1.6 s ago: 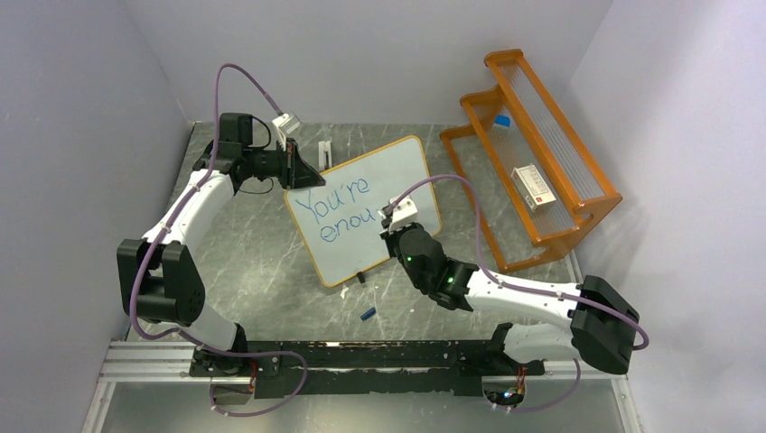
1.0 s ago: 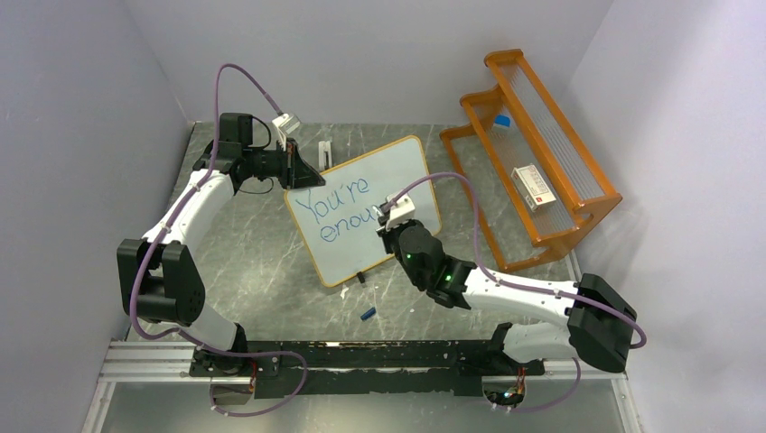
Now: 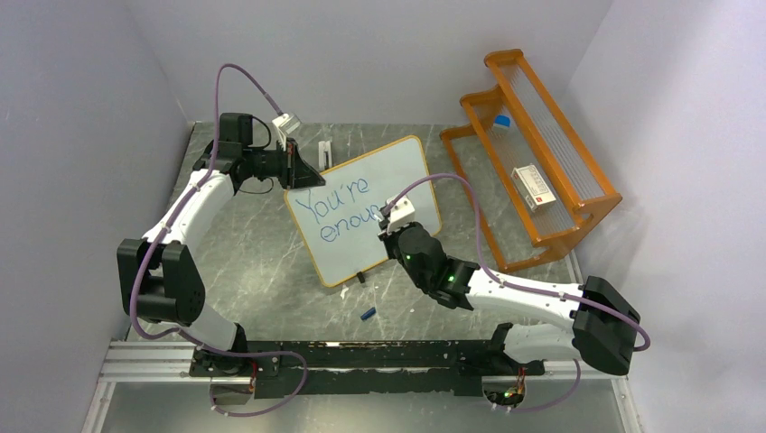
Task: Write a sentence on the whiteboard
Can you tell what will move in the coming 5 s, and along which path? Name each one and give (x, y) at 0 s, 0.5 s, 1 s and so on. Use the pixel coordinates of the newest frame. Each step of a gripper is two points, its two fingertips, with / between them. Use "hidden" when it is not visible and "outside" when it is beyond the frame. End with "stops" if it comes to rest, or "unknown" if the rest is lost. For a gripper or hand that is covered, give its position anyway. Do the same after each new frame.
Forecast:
robot's right gripper: (383, 223)/(385, 222) (385, 222)/(388, 221) (386, 219)/(389, 217) (387, 221)/(390, 219) (389, 226)/(392, 225) (383, 233)/(385, 232) (388, 219)/(391, 218) (389, 209)/(391, 207) (386, 206)/(389, 205) (389, 210)/(391, 209) (391, 218)/(394, 217)

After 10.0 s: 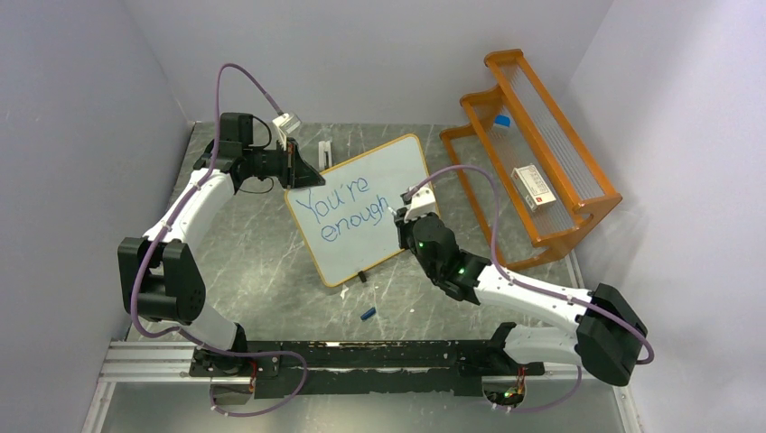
white marker pen: (400, 215) (402, 216) (404, 216) (407, 216) (407, 216) (404, 221) (388, 241) (368, 262) (355, 267) (350, 268) (346, 268)
robot's right gripper: (397, 215)/(400, 214) (401, 214)/(404, 213) (406, 215)/(409, 215) (405, 214)/(408, 213) (404, 214)/(407, 213) (404, 220)/(406, 219) (384, 244)/(387, 243) (362, 265)/(364, 263) (354, 265)/(356, 263) stops

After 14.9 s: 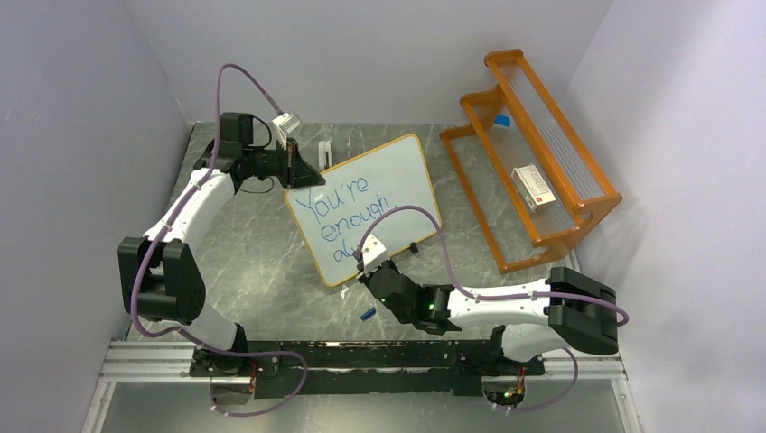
white marker pen: (360, 256) (361, 253) (363, 250) (367, 251) (367, 249) (370, 246) (374, 242) stops
robot's right gripper: (366, 263)/(368, 261) (367, 256)/(369, 255) (368, 255)/(370, 254) (374, 259)/(377, 257) (374, 255)/(377, 253) (374, 251)/(377, 250) stops

